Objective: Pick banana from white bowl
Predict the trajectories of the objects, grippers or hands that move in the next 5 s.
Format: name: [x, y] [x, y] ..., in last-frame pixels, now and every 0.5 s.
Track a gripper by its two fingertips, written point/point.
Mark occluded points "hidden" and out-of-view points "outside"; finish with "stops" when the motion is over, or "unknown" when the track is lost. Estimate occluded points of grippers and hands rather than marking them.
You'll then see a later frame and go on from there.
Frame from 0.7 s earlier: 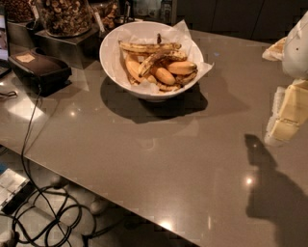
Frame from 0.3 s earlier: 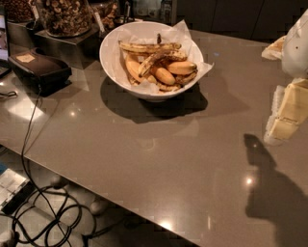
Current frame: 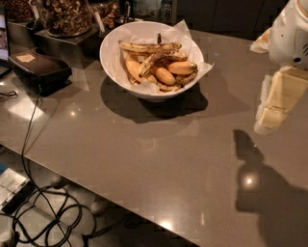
robot gripper: [262, 131]/[252, 49] [251, 122]/[241, 43] [230, 107]/[222, 36] [211, 94]/[204, 29] [205, 89]/[201, 25] [189, 75]/[189, 17] [177, 65]/[180, 14] [171, 64]/[178, 19] [168, 64]/[176, 24] [166, 65]/[175, 30] [166, 67]/[175, 34]

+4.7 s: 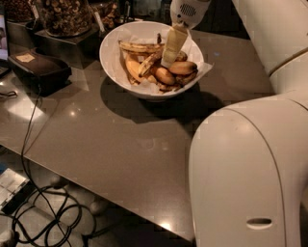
brown-spotted banana: [161, 59] [161, 59] [161, 59] [161, 59] [160, 61] [161, 62] [161, 60] [160, 57] [158, 56] [156, 57] [148, 66]
robot gripper: [166, 65]/[175, 31] [167, 68]/[175, 36] [168, 70]/[175, 40] [169, 71]/[175, 44] [171, 65]/[174, 53] [171, 65]/[174, 55] [171, 64]/[174, 54] [172, 62]/[175, 52] [170, 61]/[173, 51] [168, 62]/[172, 51] [163, 69]/[167, 57]

